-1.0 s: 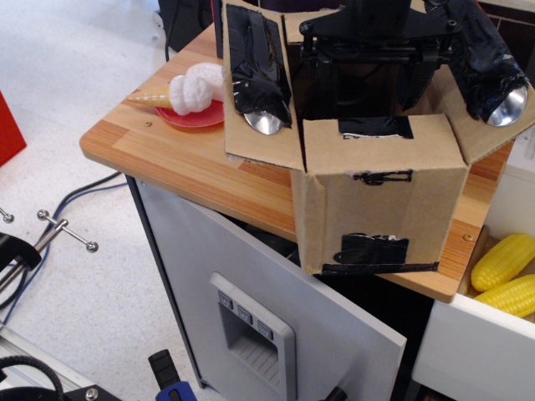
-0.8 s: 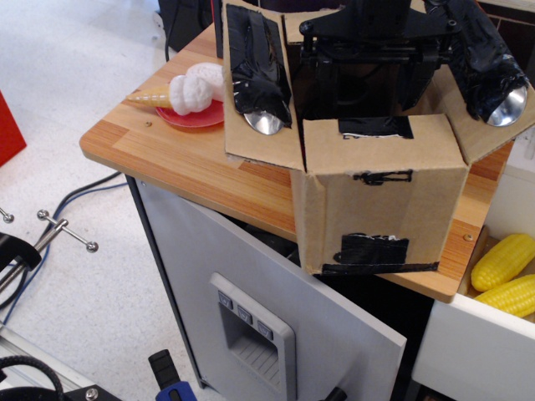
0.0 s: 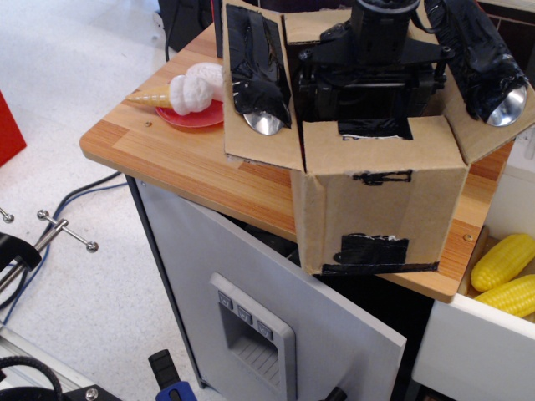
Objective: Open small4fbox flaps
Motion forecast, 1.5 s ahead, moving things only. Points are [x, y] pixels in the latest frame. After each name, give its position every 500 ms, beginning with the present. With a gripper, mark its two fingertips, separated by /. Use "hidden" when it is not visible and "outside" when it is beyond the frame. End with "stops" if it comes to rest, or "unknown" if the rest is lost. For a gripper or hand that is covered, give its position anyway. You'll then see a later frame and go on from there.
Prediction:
small taped cardboard flap: [382, 145] [383, 144] [400, 148] [400, 195]
black robot gripper: [327, 140]/[405, 134] [328, 135]/[409, 131] [357, 131]/[440, 128] [376, 162]/[465, 162]

